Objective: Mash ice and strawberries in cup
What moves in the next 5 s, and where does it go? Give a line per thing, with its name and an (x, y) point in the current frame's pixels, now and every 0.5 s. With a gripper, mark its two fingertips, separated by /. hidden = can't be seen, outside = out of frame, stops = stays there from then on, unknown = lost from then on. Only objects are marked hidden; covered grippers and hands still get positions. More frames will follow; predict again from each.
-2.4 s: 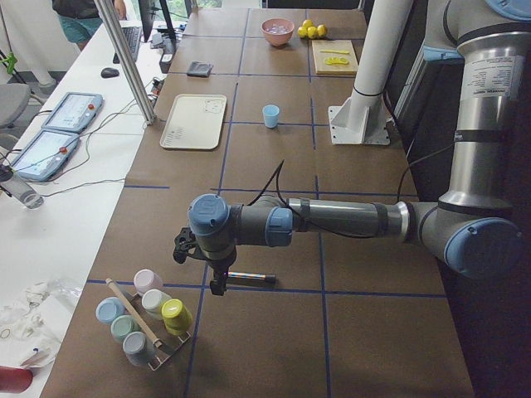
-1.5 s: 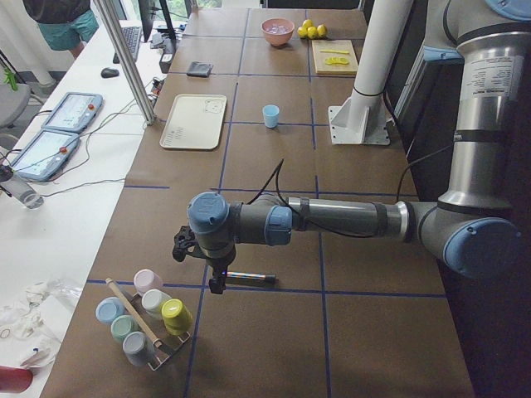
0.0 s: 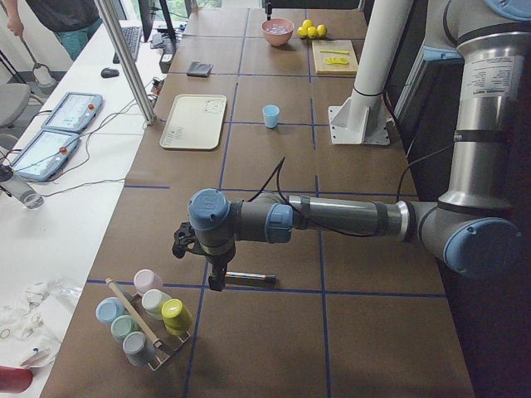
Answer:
robot's right gripper: (268, 18)/(266, 11) (269, 23)/(267, 17) (270, 27)/(269, 22) (272, 28)/(270, 24) (272, 29)/(270, 25) stops

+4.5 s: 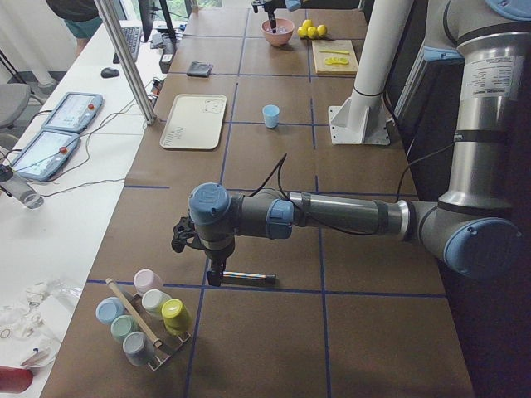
robot's right gripper: (274, 31)/(272, 27) (273, 31)/(272, 28) (273, 30)/(271, 28) (265, 22)/(264, 20) (251, 26)/(251, 25) (255, 57)/(255, 55) (263, 92)/(263, 89) (266, 104)/(266, 100) stops

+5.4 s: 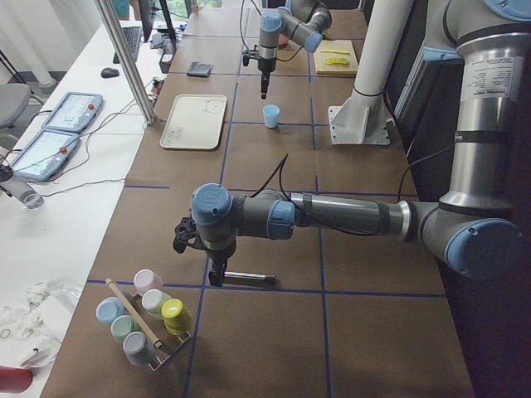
robot's left gripper: (221, 281)/(229, 251) (220, 277)/(228, 248) (220, 275)/(228, 245) (219, 270)/(227, 241) (219, 266)/(226, 237) stops
robot's right gripper: (262, 99)/(264, 88) (258, 65)/(259, 56) (259, 37)/(260, 27) (266, 17)/(265, 10) (271, 18)/(270, 10) (273, 20)/(272, 13) (274, 22)/(273, 16) (275, 24)/(274, 19) stops

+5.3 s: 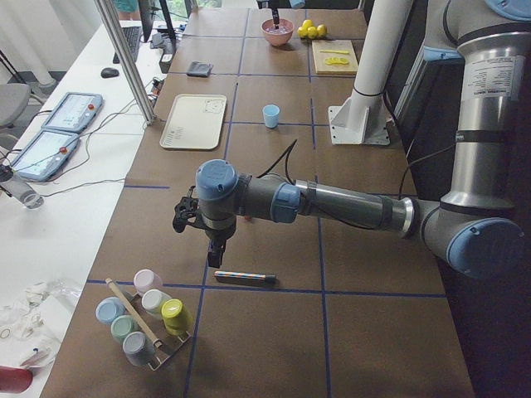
robot's right gripper: (276, 27)/(275, 22) (275, 27)/(274, 24) (274, 25)/(274, 23) (267, 15)/(266, 13) (248, 18)/(247, 16) (250, 56)/(250, 54) (261, 90)/(262, 87) (267, 103)/(268, 100) (267, 110)/(268, 107) (267, 110)/(268, 106) (265, 107)/(266, 98)

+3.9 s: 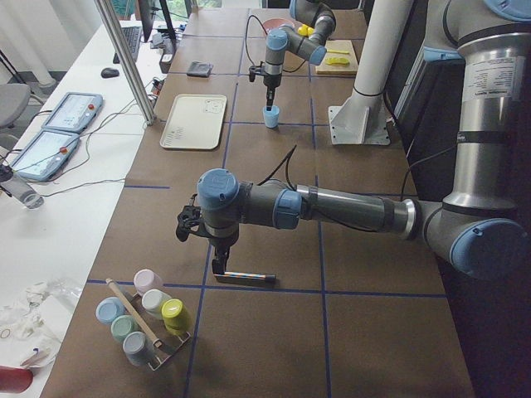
robot's right gripper: (267, 110)/(268, 107) (267, 110)/(267, 106) (266, 109)/(267, 100) (260, 89)/(262, 79) (261, 61)/(262, 51) (259, 43)/(260, 32) (261, 24)/(261, 15) (267, 18)/(264, 10) (271, 23)/(268, 16) (275, 26)/(272, 19) (280, 27)/(278, 21)

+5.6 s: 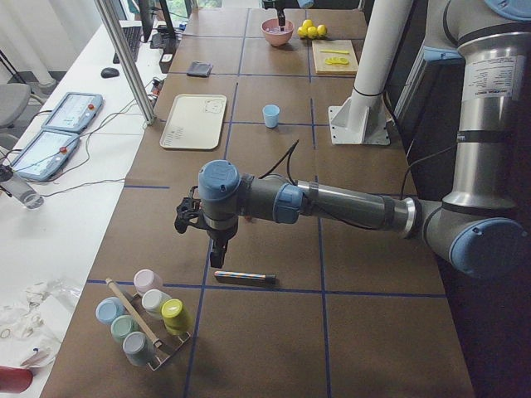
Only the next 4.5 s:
robot's right gripper: (281, 29)/(279, 23) (282, 29)/(280, 24) (282, 29)/(281, 24) (282, 28)/(281, 26) (279, 24)/(278, 23) (266, 17)/(265, 15) (254, 25)/(254, 24) (260, 58)/(260, 56) (267, 87)/(267, 84) (268, 101)/(268, 98)

